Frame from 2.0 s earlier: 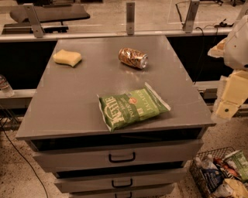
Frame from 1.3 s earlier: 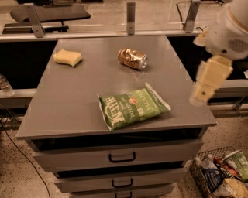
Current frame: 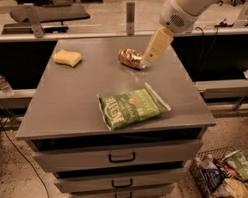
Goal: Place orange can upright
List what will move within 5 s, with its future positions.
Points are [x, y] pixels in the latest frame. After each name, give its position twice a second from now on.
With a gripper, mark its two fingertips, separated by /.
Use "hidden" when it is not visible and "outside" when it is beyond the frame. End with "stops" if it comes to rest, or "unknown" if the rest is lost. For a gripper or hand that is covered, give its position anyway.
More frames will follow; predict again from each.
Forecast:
orange can: [133, 59] [133, 59] [133, 59] [133, 59] [133, 59] [132, 59] [133, 58] [128, 42] [127, 28] [132, 25] [138, 30]
robot gripper: [144, 65]/[162, 20] [133, 63]/[149, 27] [124, 67]/[137, 34] [121, 71]/[135, 41] [120, 72]/[134, 44] [120, 69]/[134, 48] [124, 65]/[133, 53] [119, 50]/[128, 37] [117, 35]/[126, 23] [122, 30]/[130, 19] [128, 34]/[135, 22]

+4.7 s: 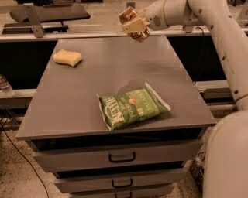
orange can: [134, 24] [140, 32] [146, 40] [146, 46] [146, 51] [147, 57] [141, 62] [127, 67] [119, 72] stops
robot gripper: [124, 29]/[131, 18] [130, 36]/[136, 24] [136, 43]/[141, 31] [137, 50]/[142, 36] [138, 56]/[143, 42] [139, 61]/[143, 47] [144, 69]/[150, 46] [151, 75]/[159, 42] [153, 71]/[163, 38] [142, 69]/[149, 32] [133, 70]/[131, 31]

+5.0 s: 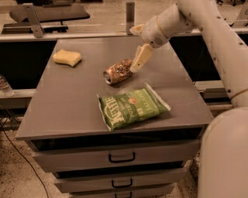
orange can: [119, 72] [118, 71] [118, 71] [119, 71] [119, 72] [119, 71] [118, 69] [118, 63] [125, 51] [133, 42] [140, 37]
robot gripper: [133, 70]/[131, 31] [130, 71]/[121, 32] [130, 74]/[114, 37] [130, 77]/[109, 43] [130, 80]/[104, 49] [127, 83]/[102, 57] [123, 80]/[108, 61] [122, 73]/[113, 59] [126, 62]/[120, 47] [130, 53]/[129, 37] [134, 47]/[135, 32]

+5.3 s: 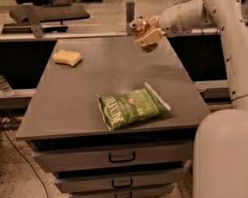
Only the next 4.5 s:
orange can: [144, 34] [147, 38] [151, 41] [152, 46] [153, 51] [154, 56] [156, 58] stops
robot gripper: [136, 43]/[139, 28] [140, 45]/[144, 31] [143, 47]/[149, 34] [144, 52]/[150, 39] [145, 57]/[151, 44] [146, 61]/[152, 48] [147, 64]/[153, 49] [158, 70]/[159, 41] [174, 68]/[181, 34] [187, 64]/[200, 29]

